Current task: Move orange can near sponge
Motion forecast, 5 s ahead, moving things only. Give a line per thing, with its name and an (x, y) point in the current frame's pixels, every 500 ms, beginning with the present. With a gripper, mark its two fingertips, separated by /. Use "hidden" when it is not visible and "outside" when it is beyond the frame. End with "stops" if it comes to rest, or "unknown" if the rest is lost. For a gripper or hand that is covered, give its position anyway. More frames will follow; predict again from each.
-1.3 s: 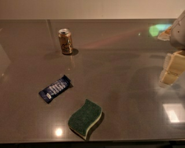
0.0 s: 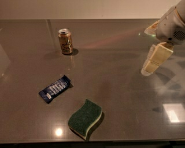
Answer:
robot gripper: (144, 74)/(145, 32) (131, 68)/(135, 30) (117, 62)/(124, 28) (102, 57)/(113, 27) (90, 54)/(102, 26) (79, 51)/(93, 25) (71, 49)/(86, 25) (63, 47)/(78, 24) (60, 43)/(71, 29) (60, 41)/(67, 33) (62, 40)/(69, 33)

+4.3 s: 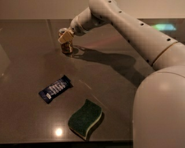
orange soda can: (66, 41) (68, 41) (75, 43) (84, 47) (96, 53) (105, 60) (108, 68) (109, 75) (107, 79) (106, 81) (105, 83)
robot gripper: (59, 41)/(66, 33) (61, 41)/(68, 33) (68, 43)/(75, 35) (78, 47)/(85, 38) (90, 53)/(96, 43) (100, 60)/(105, 49) (103, 69)/(108, 57) (104, 77)/(109, 63) (102, 81)/(107, 67) (101, 84)/(105, 69) (101, 87)/(104, 71)

